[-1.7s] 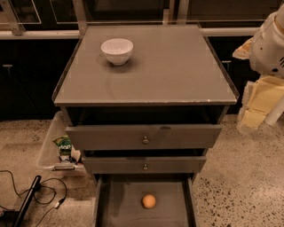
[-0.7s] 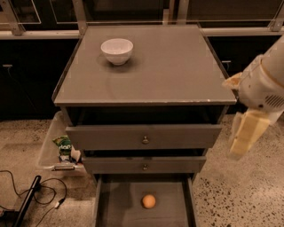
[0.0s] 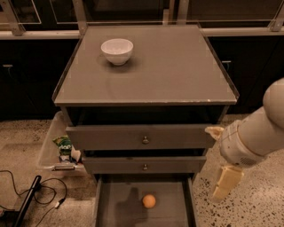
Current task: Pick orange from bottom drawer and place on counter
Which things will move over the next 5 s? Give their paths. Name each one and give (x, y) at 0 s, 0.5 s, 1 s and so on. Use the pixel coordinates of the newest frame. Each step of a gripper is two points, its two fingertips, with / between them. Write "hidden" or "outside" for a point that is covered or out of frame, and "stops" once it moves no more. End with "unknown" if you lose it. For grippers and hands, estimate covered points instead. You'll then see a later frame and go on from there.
robot gripper with yellow fingers: (205, 129)/(215, 200) (203, 134)/(213, 202) (200, 144)/(207, 207) (195, 157)/(199, 213) (190, 170)/(191, 220) (181, 180)/(181, 225) (177, 186)/(174, 225) (174, 190)/(169, 225) (172, 189)/(166, 225) (171, 187)/(162, 223) (168, 184)/(158, 218)

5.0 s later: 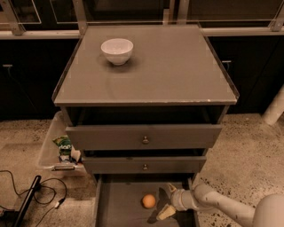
robot gripper with yellow fingers: (168, 184)/(158, 218) (164, 182)/(154, 217) (158, 182)/(149, 218) (153, 184)/(145, 219) (150, 184)/(143, 220) (147, 189)/(142, 214) (144, 194)/(142, 208) stops

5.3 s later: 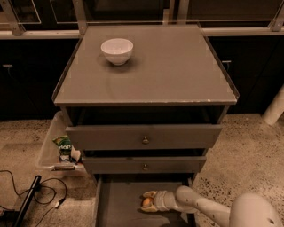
robot gripper with yellow fingers: (143, 195)/(141, 208) (152, 185)/(144, 222) (154, 188)/(147, 224) (156, 193)/(149, 224) (154, 196)/(148, 216) (154, 195)/(149, 221) (154, 194)/(149, 225) (156, 191)/(149, 225) (154, 188)/(146, 223) (150, 192)/(145, 217) (148, 196)/(144, 211)

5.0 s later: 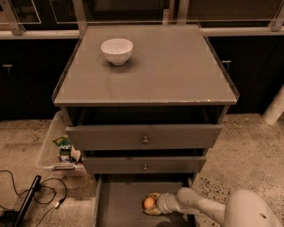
orange: (150, 204) (150, 203) (150, 203) (154, 199) (164, 188) (164, 187) (164, 184) (165, 184) (167, 181) (176, 165) (187, 137)
robot gripper with yellow fingers: (148, 196)/(144, 211) (148, 195)/(145, 210) (148, 195)/(145, 210) (152, 190)/(149, 207) (161, 178)/(158, 195) (160, 176)/(158, 194) (159, 173)/(158, 193) (158, 172)/(158, 194) (160, 169)/(161, 192) (168, 153)/(169, 176) (178, 124)/(179, 149)

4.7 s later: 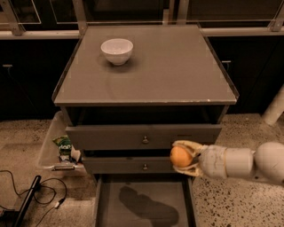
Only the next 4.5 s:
orange: (182, 157) (190, 127) (189, 106) (181, 91) (170, 75) (166, 72) (161, 70) (158, 69) (158, 70) (157, 73)
robot gripper with yellow fingers: (173, 144)/(174, 168) (180, 114)/(182, 139) (179, 94)/(181, 120) (171, 78)/(174, 104) (159, 63)/(164, 88) (157, 61)/(158, 84) (154, 58)/(153, 80) (152, 57)/(148, 79) (152, 59)/(148, 80) (151, 62)/(148, 83)

